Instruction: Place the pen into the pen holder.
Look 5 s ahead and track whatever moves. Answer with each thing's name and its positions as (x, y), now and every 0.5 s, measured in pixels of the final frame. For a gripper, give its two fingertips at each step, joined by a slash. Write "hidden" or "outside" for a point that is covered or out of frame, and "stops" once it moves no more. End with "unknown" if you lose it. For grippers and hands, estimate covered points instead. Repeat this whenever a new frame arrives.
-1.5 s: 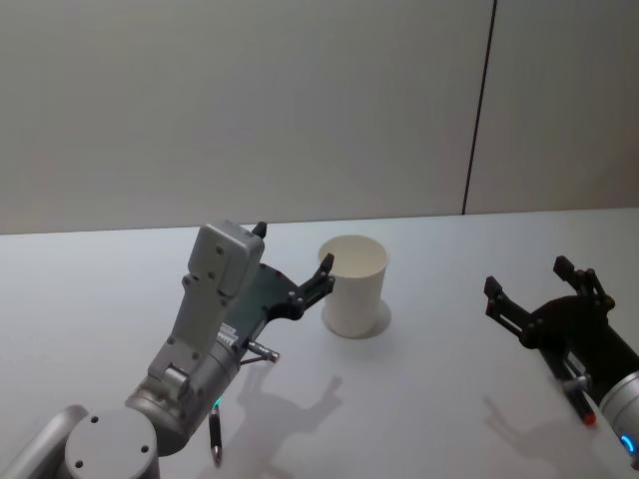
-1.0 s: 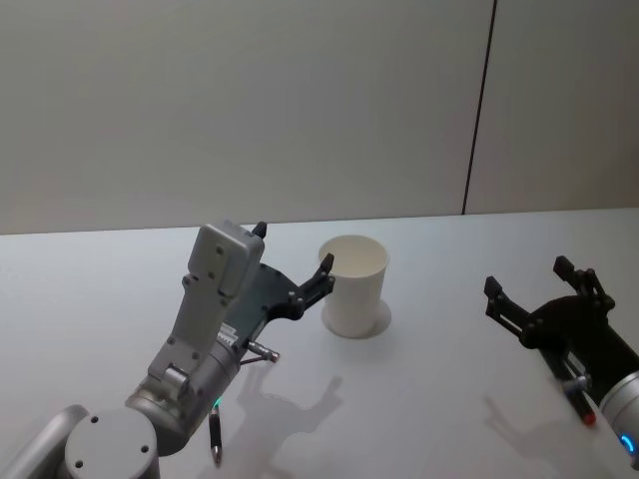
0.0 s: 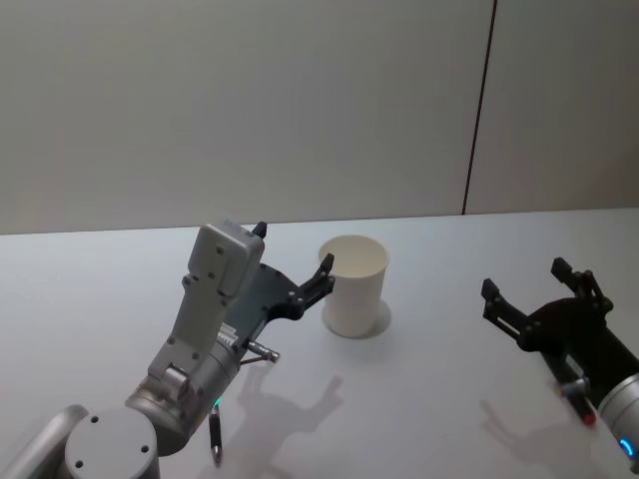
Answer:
robot's right gripper: (487, 288)/(554, 266) (489, 299)/(555, 278) (501, 303)/(563, 287) (505, 312)/(565, 299) (507, 322)/(564, 309) (511, 326)/(566, 313) (522, 327)/(577, 314) (528, 332)/(582, 319) (523, 337)/(576, 324) (516, 338)/(568, 324) (520, 339)/(557, 329)

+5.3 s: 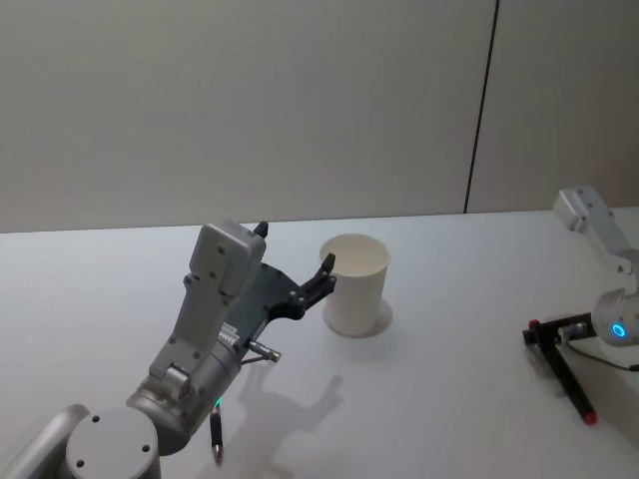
black marker with red ends: (562, 372) (564, 370) (564, 352) (561, 323) (559, 293) (551, 264) (528, 237) (488, 214) (440, 201) (409, 186) (386, 177)
robot's right gripper: (528, 339)/(550, 332) (537, 339)/(547, 336) (534, 320)/(544, 316) (533, 285)/(543, 281) (532, 254)/(543, 249) (525, 222)/(536, 216) (507, 196)/(518, 189) (464, 177)/(475, 170) (422, 170)/(433, 163) (394, 154)/(405, 146) (374, 143)/(384, 136)

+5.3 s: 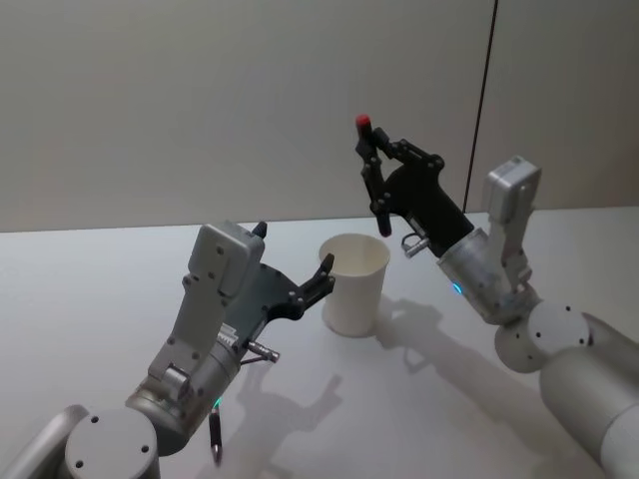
black marker with red ends: (374, 176) (350, 207) (352, 264) (349, 263) stops
robot's right gripper: (362, 142)/(372, 136) (338, 151)/(352, 142) (322, 165)/(359, 139) (334, 176)/(385, 141) (367, 186)/(419, 154) (414, 202)/(470, 171) (474, 218)/(533, 191) (525, 240)/(588, 217) (558, 262)/(623, 241) (568, 269)/(634, 249) (571, 271)/(637, 252)

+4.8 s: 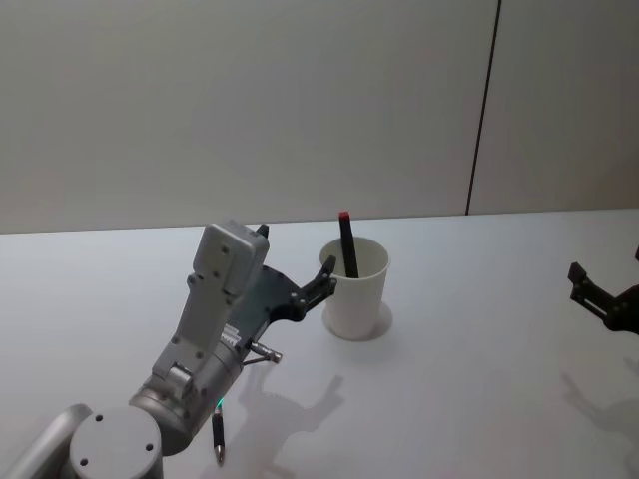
robot's left gripper: (261, 233)/(324, 265) (248, 255)/(311, 282) (218, 292)/(282, 311) (190, 328)/(255, 343) (179, 360)/(245, 373) (180, 380)/(246, 391) (181, 392)/(246, 402) (178, 398)/(242, 407) (190, 407)/(225, 412) (201, 415)/(211, 417) (200, 414)/(210, 416)

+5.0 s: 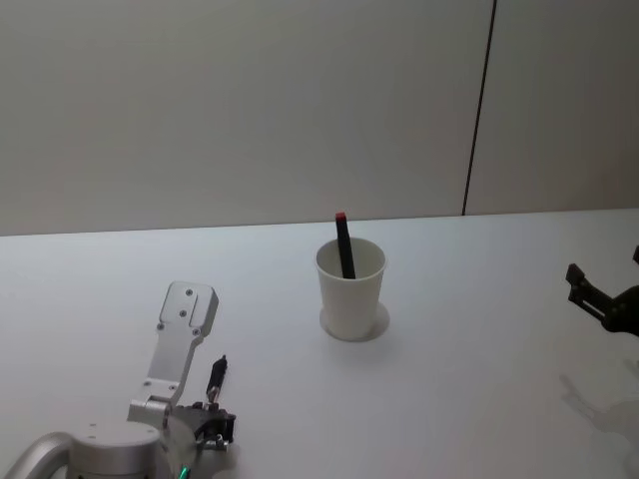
black and silver pen: (211, 406) (212, 371) (214, 314) (237, 272) (277, 252) (318, 250) (352, 249) (381, 237) (406, 230) (416, 228) (420, 228)
robot's left gripper: (200, 414)/(210, 416) (201, 379)/(212, 381) (203, 326)/(213, 328) (221, 280)/(231, 282) (262, 261)/(272, 266) (302, 264)/(311, 269) (339, 259)/(349, 265) (368, 247)/(378, 252) (393, 240)/(403, 245) (404, 238)/(413, 243) (406, 237)/(416, 243)

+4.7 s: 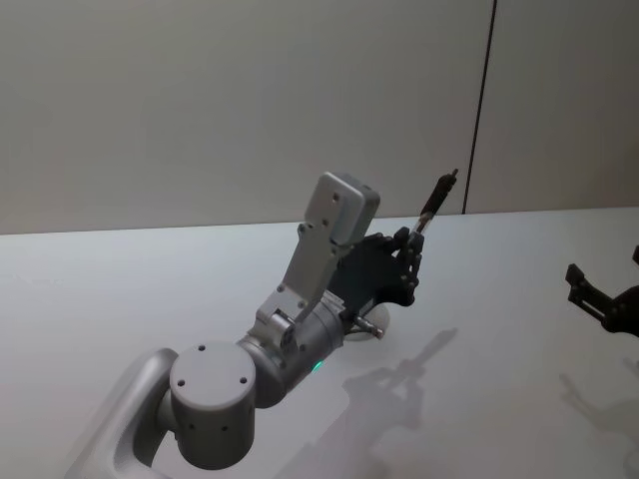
robot's right gripper: (571, 273)/(637, 253) (570, 268)/(634, 248) (556, 260)/(614, 242) (525, 243)/(571, 230) (499, 217)/(532, 211) (477, 194)/(500, 197) (452, 187)/(472, 195) (432, 185)/(452, 195) (417, 188)/(436, 198) (416, 193)/(427, 198) (429, 192)/(432, 194)

